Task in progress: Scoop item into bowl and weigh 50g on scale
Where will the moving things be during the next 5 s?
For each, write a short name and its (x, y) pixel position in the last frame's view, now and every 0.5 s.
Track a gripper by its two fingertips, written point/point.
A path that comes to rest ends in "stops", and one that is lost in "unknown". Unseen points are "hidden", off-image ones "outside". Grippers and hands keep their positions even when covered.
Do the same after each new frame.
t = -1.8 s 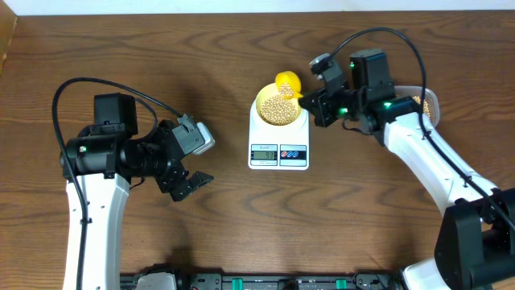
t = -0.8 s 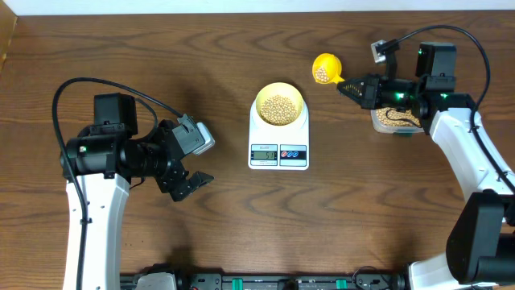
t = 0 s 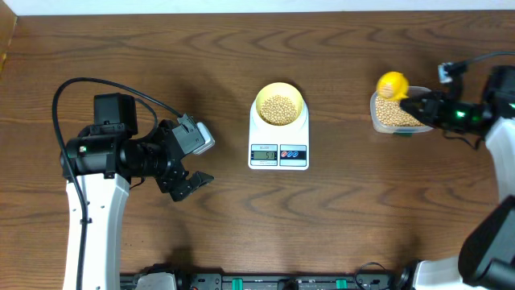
yellow measuring scoop: (399, 91) (416, 96) (425, 96) (380, 84) (308, 78) (286, 96) (284, 101) (279, 106) (275, 111) (282, 107) (302, 89)
robot's right gripper: (406, 104)/(406, 104) (423, 122)/(423, 122) (433, 113)/(433, 113) (373, 84)/(373, 84) (306, 97)/(306, 97) (294, 108)/(294, 108) (295, 113)/(295, 113) (289, 117)/(289, 117) (283, 121)/(283, 121) (290, 117)/(290, 117) (306, 99)/(306, 99)

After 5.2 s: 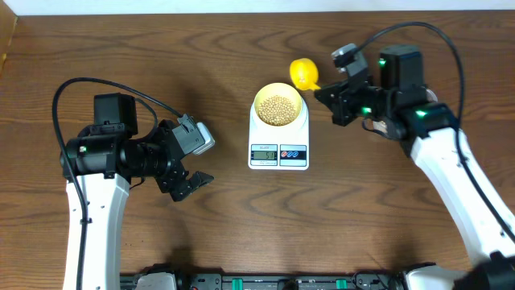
yellow measuring scoop: (311, 81) (349, 73) (352, 66) (300, 84) (288, 101) (289, 99) (288, 99) (286, 100) (285, 100) (288, 100) (290, 99)
robot's right gripper: (318, 93)/(318, 93) (352, 90)/(352, 90) (351, 81)/(351, 81) (301, 98)/(301, 98) (294, 112)/(294, 112) (296, 111)/(296, 111) (292, 115)/(292, 115) (283, 124)/(283, 124) (291, 109)/(291, 109) (292, 117)/(292, 117) (297, 113)/(297, 113)

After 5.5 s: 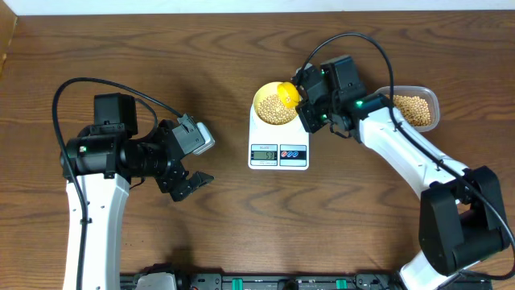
yellow measuring scoop: (293, 99) (286, 103) (283, 104) (291, 97) (327, 97) (391, 107) (418, 104) (398, 111) (377, 133) (355, 163) (350, 191)
robot's right gripper: (298, 109)/(298, 109) (295, 117)/(295, 117) (291, 112)/(291, 112) (297, 107)/(297, 107) (328, 104)/(328, 104) (401, 121)/(401, 121) (423, 124)/(423, 124) (432, 122)/(432, 122) (362, 164)/(362, 164) (340, 184)/(341, 184) (335, 196)/(362, 212)

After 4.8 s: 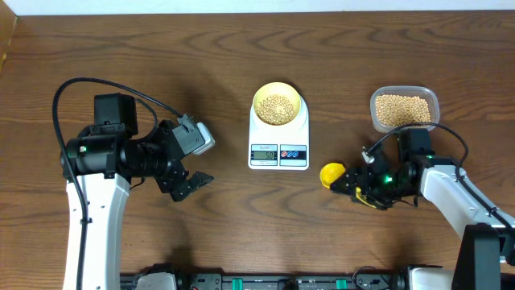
yellow measuring scoop: (341, 181) (356, 195) (385, 211) (399, 220) (411, 226) stops
robot's right gripper: (332, 187)/(350, 198) (343, 199)/(374, 214) (353, 177)/(385, 183) (356, 179)/(388, 181) (356, 171)/(391, 166) (379, 181)/(427, 166) (376, 166)/(424, 155) (369, 168)/(413, 158) stops

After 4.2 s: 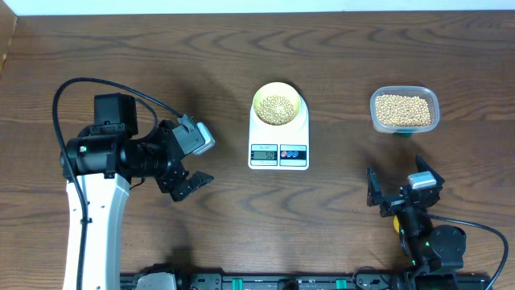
robot's left gripper: (191, 142)/(210, 178) (191, 142)/(210, 178) (193, 148)/(212, 185) (190, 195)/(212, 238) (189, 234)/(215, 279) (193, 265)/outside (199, 272)/outside (171, 210)/(212, 242) (151, 170)/(196, 178) (147, 166)/(190, 167) (147, 164)/(189, 163)

